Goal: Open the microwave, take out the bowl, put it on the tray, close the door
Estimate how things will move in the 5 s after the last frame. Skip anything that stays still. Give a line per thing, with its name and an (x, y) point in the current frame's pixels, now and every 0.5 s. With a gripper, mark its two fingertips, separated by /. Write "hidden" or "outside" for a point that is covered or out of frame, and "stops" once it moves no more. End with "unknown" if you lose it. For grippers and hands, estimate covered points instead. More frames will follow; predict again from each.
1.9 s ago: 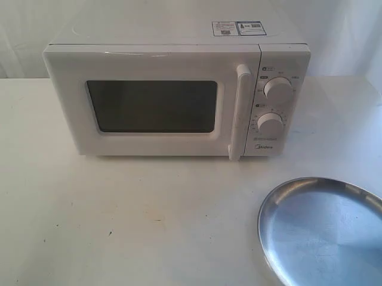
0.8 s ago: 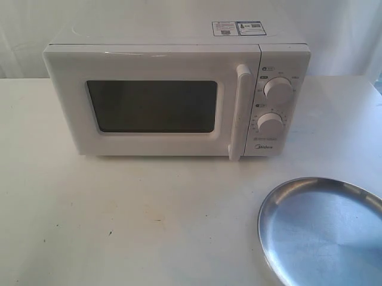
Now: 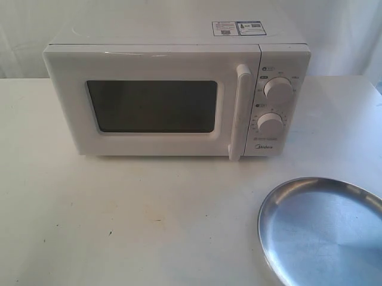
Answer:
white microwave door: (154, 101) (154, 101) (154, 101) (154, 101) (154, 101) (154, 101) (154, 101) (154, 101) (153, 101) (152, 105) (153, 119)
robot's right gripper: outside outside (278, 126)/(278, 126) (238, 146)/(238, 146) (249, 133)/(249, 133) (252, 123)/(252, 123) (243, 134)/(257, 119) (237, 123)/(250, 107) (221, 129)/(231, 114) (220, 132)/(229, 117) (219, 168)/(220, 159)

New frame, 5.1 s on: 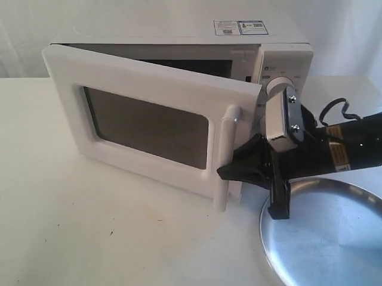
white microwave door: (153, 123) (144, 137) (140, 141) (93, 165) (55, 177) (41, 174) stops
cream bowl: hidden hidden (153, 103) (153, 103) (153, 103) (153, 103) (162, 104) (186, 106) (279, 177) (340, 230) (340, 230)
robot's right gripper: (222, 172)/(223, 163) (241, 143)/(241, 143) (228, 136)/(228, 136) (200, 152)/(200, 152) (169, 118)/(170, 118) (135, 131)/(147, 104) (135, 130)/(144, 111) (142, 116)/(144, 114) (251, 179)/(254, 177) (293, 231)/(309, 223) (153, 126)/(153, 126)

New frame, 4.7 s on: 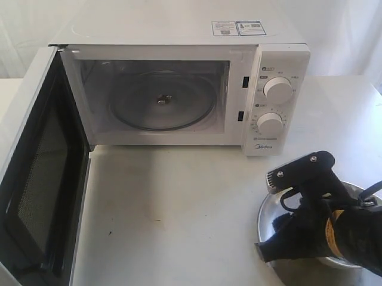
white microwave door: (41, 174) (41, 174) (41, 174) (86, 145) (143, 109) (154, 101) stops
robot's right gripper: (275, 230)/(303, 216) (22, 58)/(22, 58) outside (15, 109)/(15, 109) (248, 18)/(249, 18) (126, 14)/(126, 14) (88, 32)/(88, 32) (181, 78)/(181, 78) outside outside outside

